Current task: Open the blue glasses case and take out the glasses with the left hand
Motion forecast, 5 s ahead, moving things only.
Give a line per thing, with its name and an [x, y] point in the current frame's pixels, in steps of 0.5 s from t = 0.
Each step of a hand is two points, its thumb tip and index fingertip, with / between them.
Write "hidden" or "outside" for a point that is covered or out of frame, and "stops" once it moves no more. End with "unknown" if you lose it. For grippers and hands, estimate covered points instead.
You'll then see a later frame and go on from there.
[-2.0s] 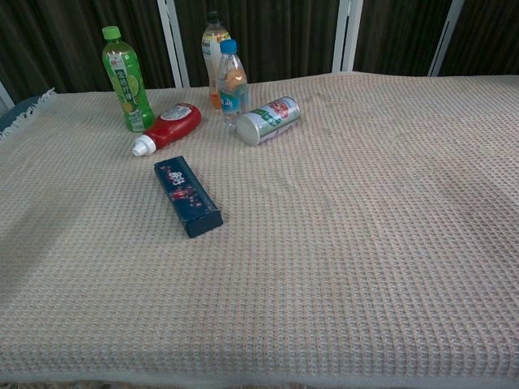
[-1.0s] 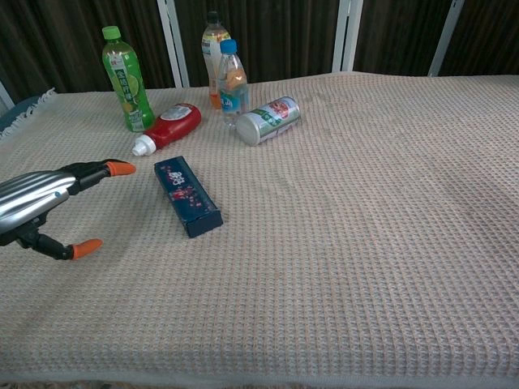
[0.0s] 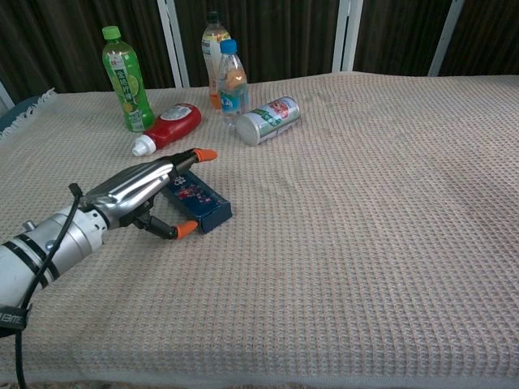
blue glasses case: [190, 196] [191, 189] [185, 185] [182, 185] [182, 185] [182, 186] [186, 184] [182, 180] [182, 172] [182, 174] [182, 176]
left robot hand: [196, 224]/[217, 155] [227, 203]/[240, 138] [215, 190]/[226, 133] [202, 184]/[215, 149] [200, 186]/[210, 163] [200, 187]/[209, 169] [200, 180]/[211, 170] [197, 163]/[206, 155] [195, 148]/[200, 99] [180, 146]/[195, 135] [151, 166]/[169, 167]

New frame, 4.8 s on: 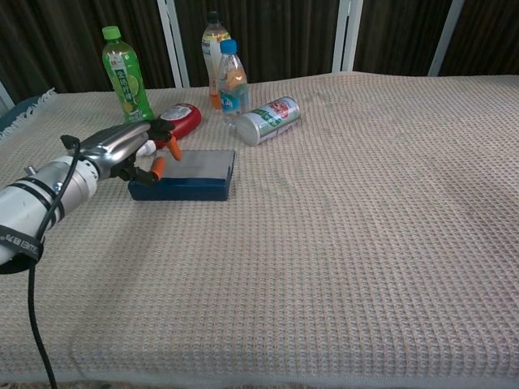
blue glasses case: [182, 176] [182, 177] [168, 210] [162, 241] [187, 256] [195, 260] [193, 259] [188, 258] [179, 263] [164, 263] [154, 265]
thin-framed glasses: hidden hidden hidden [184, 240] [214, 255] [224, 259] [222, 258] [217, 252] [205, 243] [179, 238] [160, 239]
left robot hand: [161, 158]/[179, 159] [136, 178]/[153, 178] [146, 213]/[162, 219] [162, 247]/[178, 257] [195, 263]/[211, 268] [223, 243]/[243, 246] [247, 211]/[271, 218] [234, 200]/[257, 220] [197, 195]/[209, 209] [156, 200]/[165, 209] [136, 202]/[148, 204]

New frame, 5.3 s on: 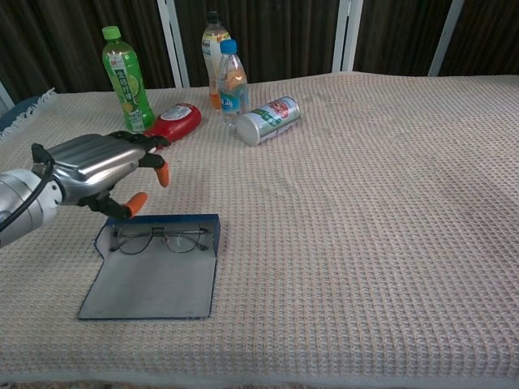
blue glasses case: [154, 266] [154, 266] [154, 266] [153, 266] [150, 265] [149, 258] [153, 239] [157, 225] [155, 207] [154, 212] [149, 179]
thin-framed glasses: [160, 239] [160, 239] [160, 239] [159, 239] [158, 238] [158, 231] [161, 211] [162, 197] [152, 195] [135, 255] [137, 255]
left robot hand: [145, 194]/[165, 186] [169, 212]/[196, 186] [167, 230]/[188, 213] [167, 225]/[183, 217] [167, 224]/[180, 217] [167, 216]/[180, 210] [168, 196]/[181, 190] [168, 182]/[181, 175] [161, 165]/[174, 157] [161, 173]/[174, 165] [154, 140]/[164, 134]

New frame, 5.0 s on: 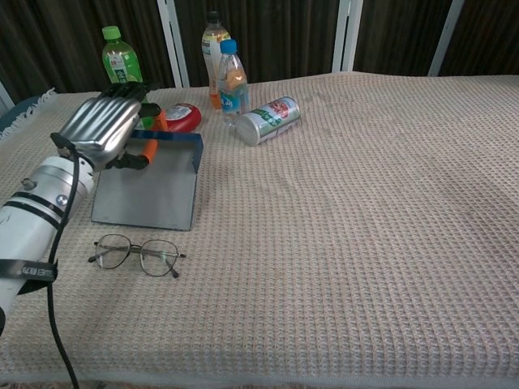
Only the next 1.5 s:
left robot hand: [154, 140]/[164, 134] [157, 156]/[168, 141] [132, 178]/[152, 123] [28, 199]/[67, 126]

